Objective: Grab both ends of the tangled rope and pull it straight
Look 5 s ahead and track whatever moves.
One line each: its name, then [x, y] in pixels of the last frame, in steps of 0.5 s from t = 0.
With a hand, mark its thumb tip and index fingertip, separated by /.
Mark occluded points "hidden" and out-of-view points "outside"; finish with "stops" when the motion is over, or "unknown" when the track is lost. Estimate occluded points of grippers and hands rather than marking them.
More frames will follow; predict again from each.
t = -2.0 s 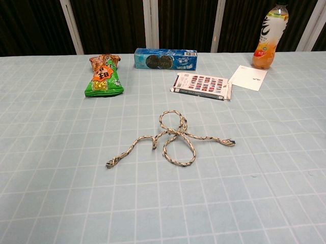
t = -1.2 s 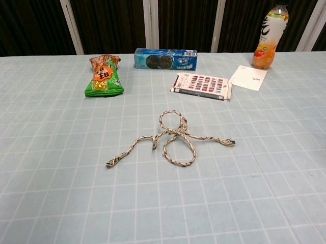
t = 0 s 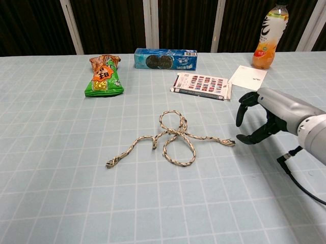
braided beige rope: [172, 138] [172, 138] [172, 138] [172, 139] [174, 139] [178, 138] [184, 137] [190, 137] [191, 136] stops
left robot hand: outside outside outside outside outside outside outside [67, 147]/[76, 119] [107, 148]/[111, 129] [120, 156]/[121, 142] [124, 163]/[124, 152]
right robot hand: [237, 136]/[238, 126] [223, 143]/[225, 133] [218, 145]/[220, 138] [220, 145]/[221, 141] [227, 145]/[228, 140] [242, 130]/[243, 125] [258, 118]/[259, 114] [268, 111]/[270, 107] [271, 109]/[273, 105] [274, 108]/[276, 104] [276, 108]/[278, 104]

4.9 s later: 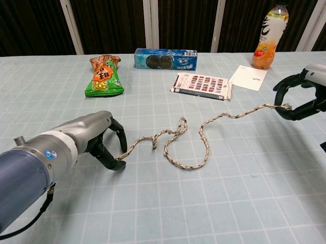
braided beige rope: [194, 136] [194, 136] [194, 135] [194, 133] [181, 130] [171, 128] [164, 123] [163, 109] [163, 116] [163, 121] [163, 132]
left robot hand: [125, 163]/[125, 152] [120, 162]/[120, 152] [117, 156]/[117, 150] [104, 143]/[103, 138] [55, 110]/[54, 105] outside outside outside outside outside outside
right robot hand: [276, 108]/[278, 104] [277, 108]/[278, 104] [279, 107]/[281, 103] [291, 104]/[293, 100] outside outside outside outside outside outside outside

